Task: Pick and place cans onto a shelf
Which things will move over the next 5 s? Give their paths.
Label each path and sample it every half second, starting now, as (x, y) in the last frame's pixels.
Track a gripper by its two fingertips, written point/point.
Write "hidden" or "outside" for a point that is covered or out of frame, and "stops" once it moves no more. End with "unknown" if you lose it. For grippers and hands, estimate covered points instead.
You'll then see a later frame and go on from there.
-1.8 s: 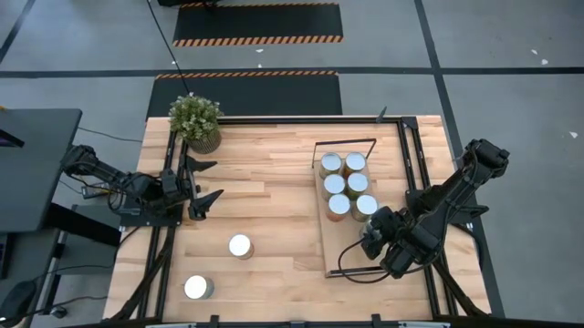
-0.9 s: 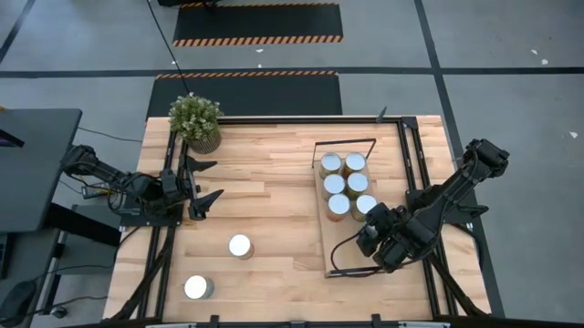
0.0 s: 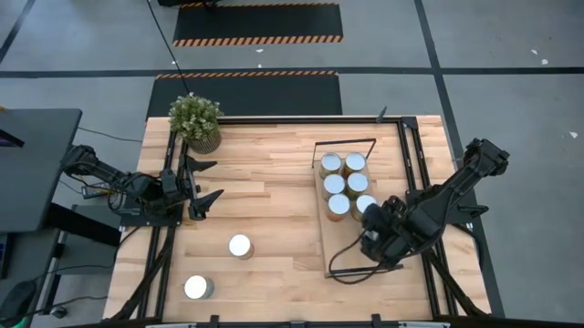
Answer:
robot's left gripper: (217, 163)/(223, 190) (218, 163)/(224, 190) (218, 163)/(224, 190) (218, 163)/(224, 190) (218, 163)/(224, 190) (218, 164)/(224, 190) (219, 164)/(224, 191) (226, 174)/(229, 201) (235, 194)/(232, 220) (224, 217)/(228, 237) (222, 227)/(231, 245)
robot's right gripper: (361, 236)/(373, 216) (383, 244)/(393, 223) (388, 235)/(399, 216) (385, 237)/(398, 219) (380, 236)/(396, 221) (356, 235)/(368, 216) (357, 224)/(370, 205) (304, 236)/(309, 211) (280, 244)/(277, 220) (276, 249)/(269, 227) (275, 244)/(268, 223)

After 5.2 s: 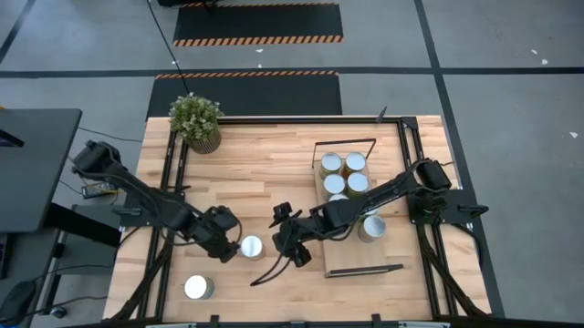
orange can with silver lid: (252, 248) (268, 251) (273, 252) (276, 257) (280, 258) (284, 257) (290, 251) (293, 246) (294, 245) hidden hidden
robot's left gripper: (232, 228)/(241, 247) (256, 222)/(264, 241) (265, 218)/(272, 238) (259, 234)/(259, 257) (268, 238)/(268, 261) (270, 246)/(268, 269) (277, 228)/(280, 252) (277, 239)/(278, 263) (280, 224)/(285, 247) (280, 227)/(284, 251) (274, 227)/(278, 250)
robot's right gripper: (278, 247)/(270, 226) (282, 246)/(274, 225) (286, 245)/(280, 224) (292, 251)/(286, 230) (301, 259)/(294, 237) (304, 258)/(297, 236) (295, 251)/(289, 229) (292, 258)/(286, 235) (291, 259)/(284, 236) (295, 253)/(289, 230) (298, 254)/(291, 231)

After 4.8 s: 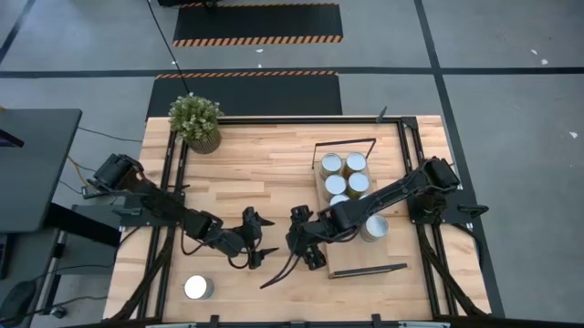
orange can with silver lid: hidden hidden hidden (312, 240) (344, 243) (348, 246) (349, 247) (349, 247) (350, 247) (354, 247) (357, 247)
robot's right gripper: (297, 254)/(291, 231) (299, 254)/(292, 232) (299, 250)/(293, 232) (312, 249)/(305, 227) (344, 252)/(341, 230) (347, 255)/(344, 233) (350, 257)/(347, 234) (341, 249)/(339, 225) (329, 236)/(330, 212) (333, 241)/(332, 218) (333, 247)/(331, 223)

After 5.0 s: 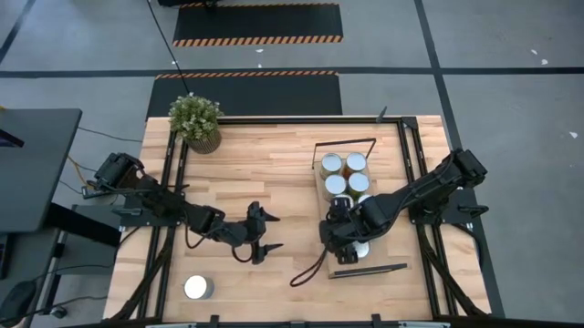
orange can with silver lid: (357, 247) (357, 247) (362, 248) (368, 251) (369, 252) (371, 252) (373, 252) (374, 251) stops
robot's left gripper: (280, 221)/(283, 245) (280, 220)/(283, 244) (280, 220)/(283, 244) (281, 221)/(283, 246) (281, 221)/(283, 245) (281, 220)/(283, 245) (281, 225)/(282, 250) (281, 228)/(281, 253) (281, 229)/(281, 253) (269, 239)/(268, 261) (233, 244)/(237, 269)
robot's right gripper: (333, 247)/(331, 223) (331, 240)/(318, 221) (346, 243)/(328, 228) (353, 241)/(337, 227) (344, 253)/(329, 236) (356, 250)/(343, 232) (360, 249)/(347, 230) (359, 255)/(345, 237) (365, 253)/(353, 234) (340, 256)/(332, 235) (334, 246)/(326, 225)

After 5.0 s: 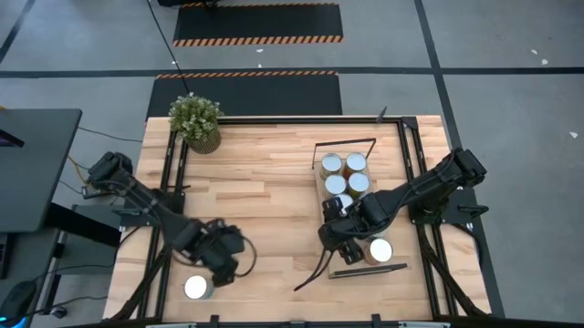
blue-grey can with silver lid: (199, 288) (199, 288) (199, 288) (199, 288) (201, 288) (207, 285) (237, 268) (268, 252) (292, 241) (297, 240) hidden
robot's left gripper: (233, 244)/(237, 269) (196, 272)/(208, 294) (172, 287)/(190, 304) (178, 282)/(194, 302) (195, 273)/(208, 295) (194, 275)/(202, 294) (233, 259)/(236, 279) (280, 227)/(278, 247) (292, 226)/(287, 244) (301, 228)/(293, 248) (301, 219)/(295, 243)
robot's right gripper: (334, 246)/(326, 225) (321, 222)/(313, 202) (314, 215)/(306, 195) (313, 214)/(305, 194) (314, 215)/(307, 195) (321, 224)/(314, 203) (343, 227)/(336, 204) (350, 225)/(345, 202) (346, 227)/(342, 204) (345, 227)/(341, 204) (341, 228)/(337, 204)

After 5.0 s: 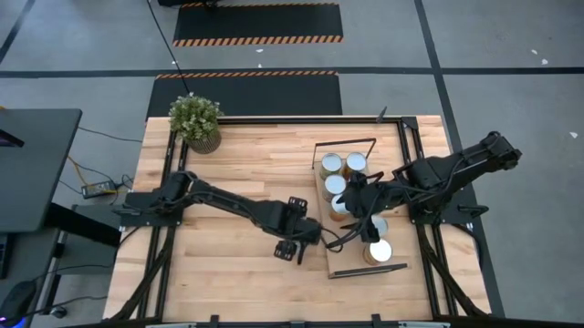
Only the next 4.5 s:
robot's left gripper: (301, 219)/(295, 243) (284, 220)/(282, 244) (276, 220)/(279, 245) (271, 216)/(274, 240) (263, 217)/(267, 241) stops
robot's right gripper: (341, 228)/(337, 204) (334, 233)/(330, 209) (309, 239)/(305, 216) (299, 245)/(294, 223) (298, 243)/(292, 223) (301, 238)/(297, 220) (310, 242)/(305, 222) (335, 249)/(328, 229) (339, 247)/(334, 227) (342, 243)/(338, 220)

